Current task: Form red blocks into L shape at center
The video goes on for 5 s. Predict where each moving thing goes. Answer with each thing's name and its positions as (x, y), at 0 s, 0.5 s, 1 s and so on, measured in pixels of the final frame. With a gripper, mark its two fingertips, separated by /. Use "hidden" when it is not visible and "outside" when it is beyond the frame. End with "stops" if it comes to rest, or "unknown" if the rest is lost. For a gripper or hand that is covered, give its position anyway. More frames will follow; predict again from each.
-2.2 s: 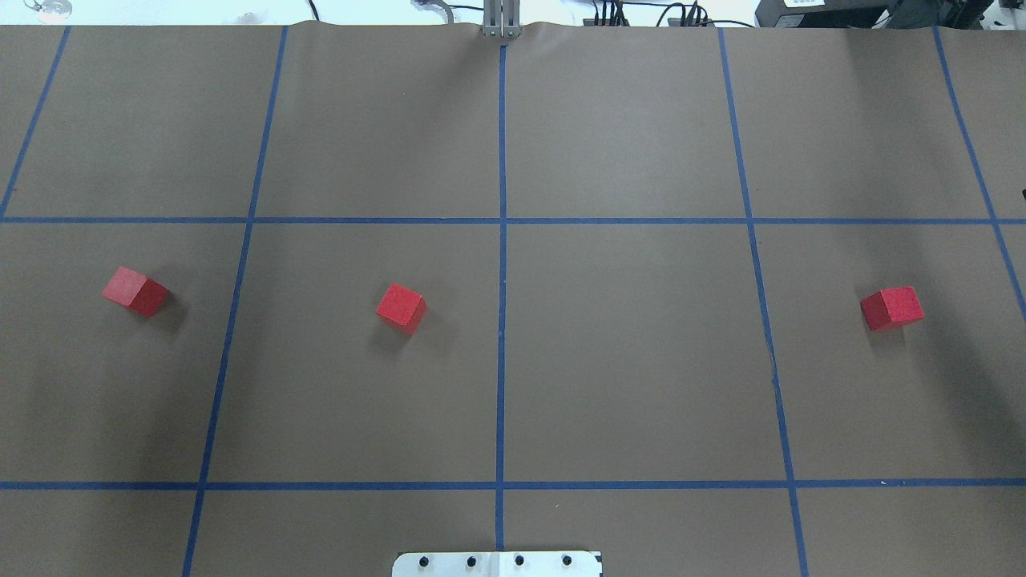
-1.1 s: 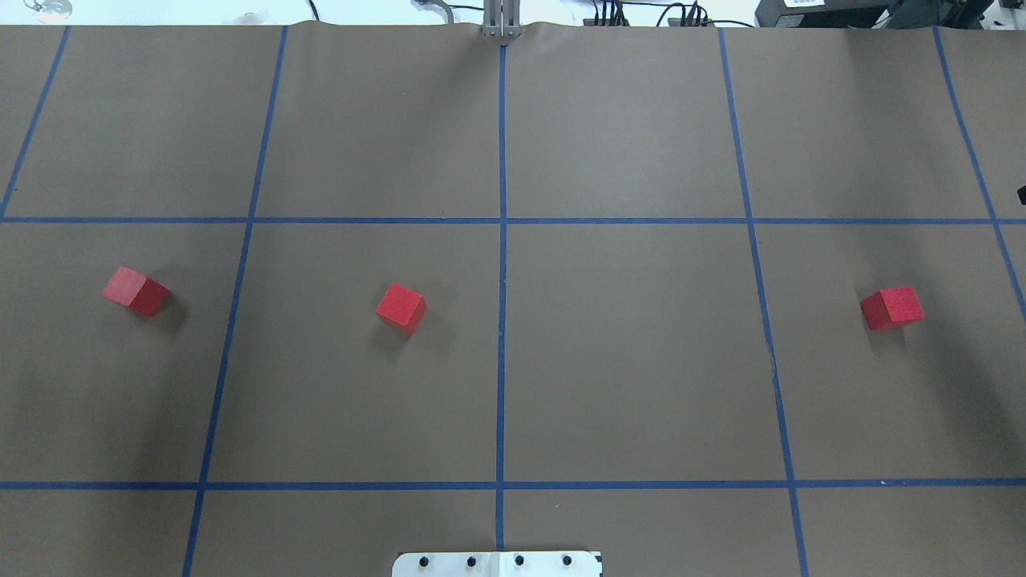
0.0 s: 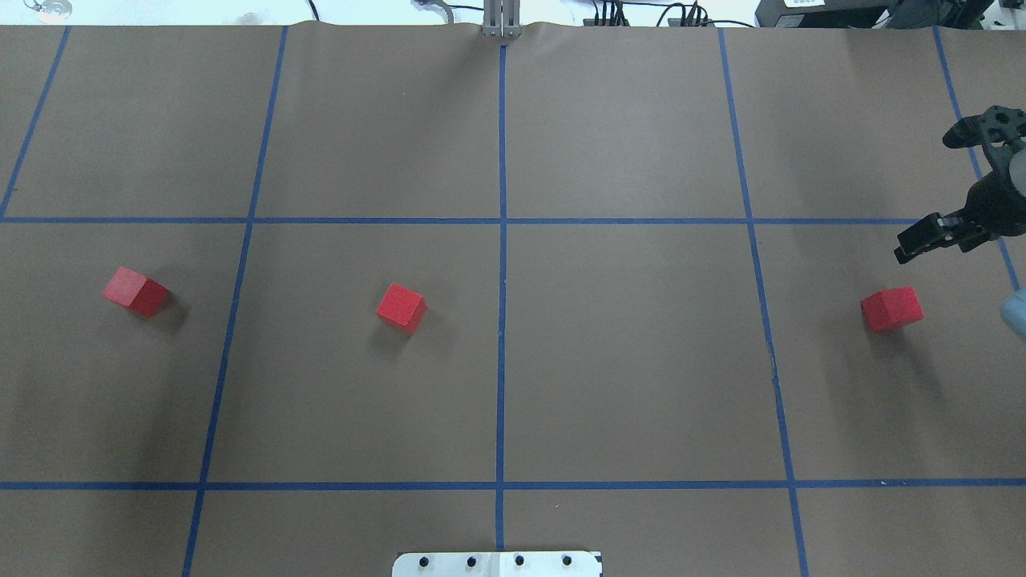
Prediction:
red cube: (891, 308) (891, 308) (891, 308) (891, 308) (891, 309) (884, 304) (826, 274) (671, 260) (565, 281) (505, 305) (499, 319)
robot's right gripper: (903, 255)/(961, 244) (883, 282)/(936, 266) (880, 297)/(933, 282) (878, 305)/(931, 289) (876, 315)/(928, 299) (875, 314)/(914, 302) (812, 274)/(844, 267) (655, 258)/(690, 257) (527, 283)/(563, 286) (490, 306)/(525, 309) (486, 321)/(521, 323)

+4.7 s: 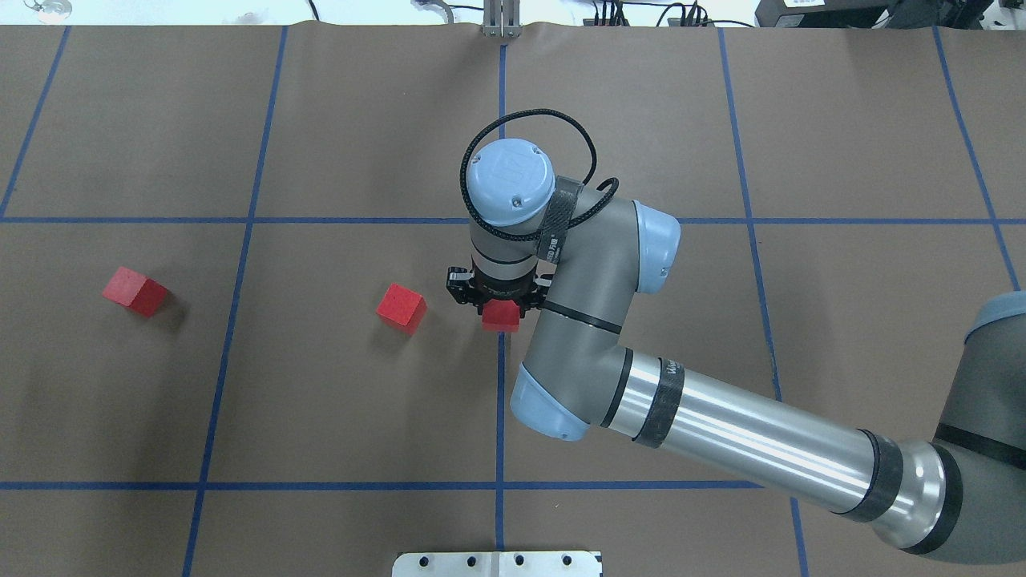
robot's left gripper: outside outside outside outside outside outside outside (128, 240)/(173, 247) (283, 272)/(329, 290) (360, 276)/(409, 302) (379, 280)/(429, 306)
robot's right gripper: (487, 315)/(522, 317) (486, 324)/(521, 325) (488, 328)/(522, 329) (487, 329)/(522, 329) (486, 328)/(521, 329) (473, 324)/(528, 324) (520, 270)/(582, 276) (661, 242)/(722, 244) (753, 233)/(813, 228) (796, 234)/(854, 225) (818, 234)/(875, 224)

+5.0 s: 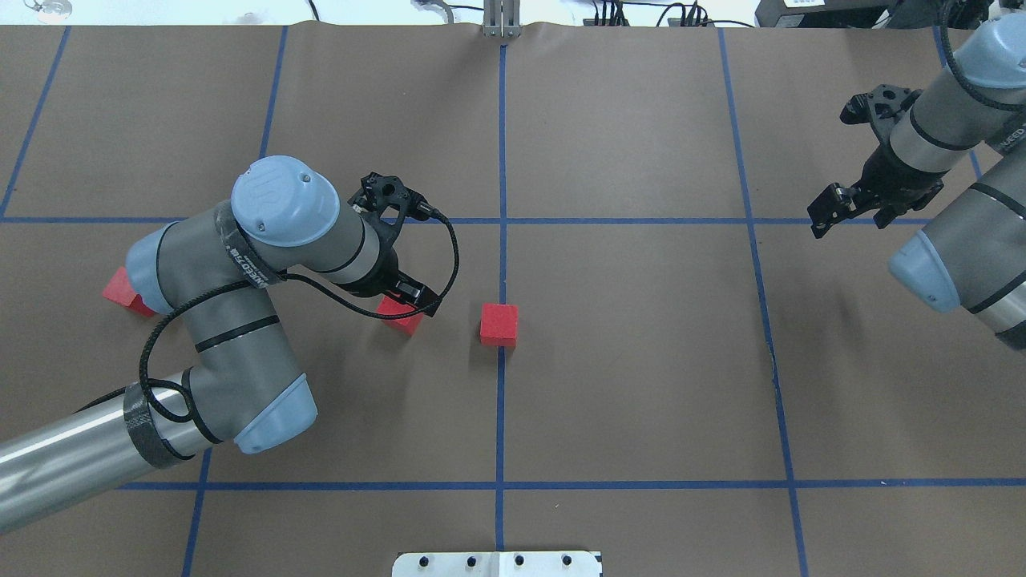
red cube: (401, 308) (401, 308) (401, 308) (401, 308) (401, 308) (401, 308) (417, 292) (453, 266) (487, 264) (490, 269) (491, 276)
robot's left gripper: (379, 280)/(429, 307) (374, 280)/(425, 304) (382, 290)/(434, 311) (383, 292)/(433, 312) (387, 295)/(428, 311) (393, 288)/(423, 299) (419, 269)/(452, 275) (454, 248)/(488, 252) (476, 255)/(509, 256) (478, 263)/(512, 264) (479, 270)/(513, 270)

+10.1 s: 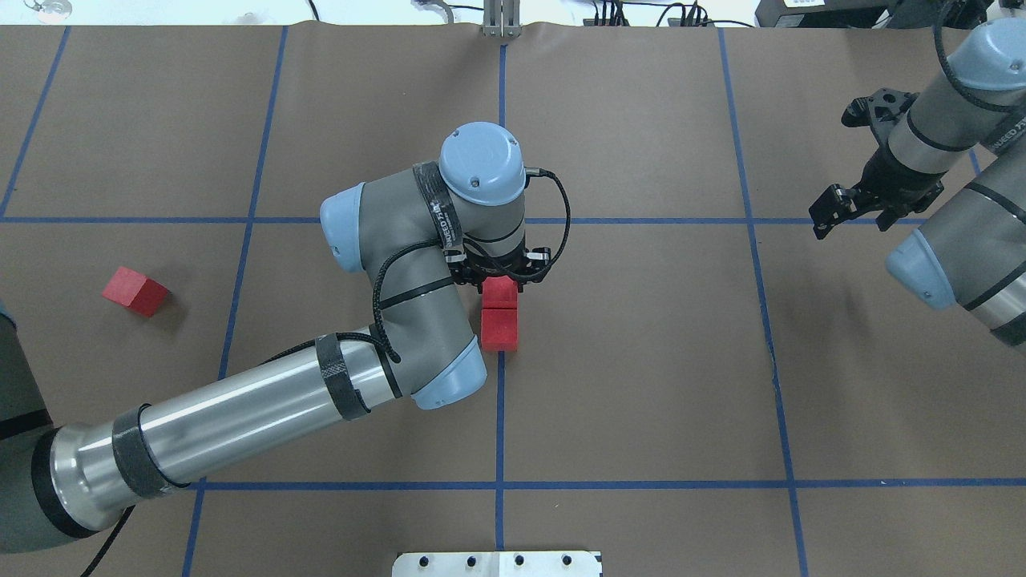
robot's left gripper: (486, 287)/(520, 287) (485, 289)/(519, 289) (479, 295)/(513, 294) (479, 298)/(513, 297) (481, 299)/(515, 299) (482, 301)/(516, 301) (481, 306)/(520, 306) (473, 302)/(532, 302) (453, 288)/(514, 287) (340, 300)/(401, 304) (214, 286)/(271, 302)

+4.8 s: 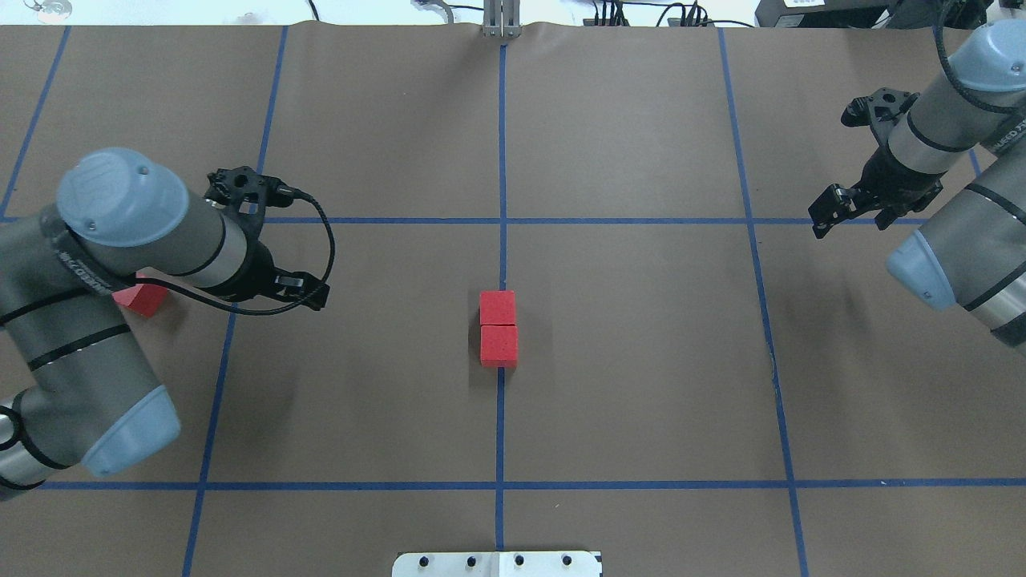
robot's left gripper: (251, 291)/(311, 303) (135, 275)/(189, 299) (88, 270)/(142, 294) (98, 268)/(149, 290) (107, 266)/(158, 286) (111, 267)/(161, 285) (120, 270)/(159, 283) (116, 270)/(161, 284) (119, 280)/(163, 293) (122, 288)/(162, 298) (133, 292)/(164, 299)

